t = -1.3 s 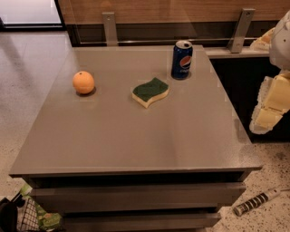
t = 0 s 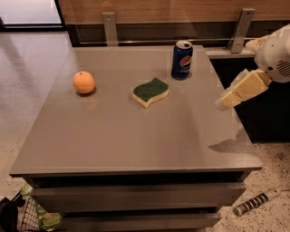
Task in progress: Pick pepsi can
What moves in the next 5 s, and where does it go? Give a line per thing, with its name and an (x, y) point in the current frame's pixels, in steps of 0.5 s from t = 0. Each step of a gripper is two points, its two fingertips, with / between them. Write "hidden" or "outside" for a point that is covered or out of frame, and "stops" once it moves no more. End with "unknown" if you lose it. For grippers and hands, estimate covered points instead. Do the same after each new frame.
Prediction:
robot gripper: (219, 106)/(247, 44) (201, 86)/(238, 36) (192, 73)/(236, 28) (188, 67)/(234, 26) (183, 66)/(224, 34) (179, 66)/(214, 40) (175, 67)/(208, 42) (173, 65)/(202, 44) (174, 59)/(186, 47) (174, 58)/(184, 47) (172, 58)/(182, 47)

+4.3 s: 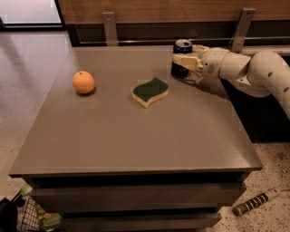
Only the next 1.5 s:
blue pepsi can: (182, 59) (180, 59) (181, 53) (183, 47)
robot gripper: (174, 58)/(184, 47) (173, 58)/(183, 47) (173, 53)/(184, 41) (174, 47)/(185, 35)

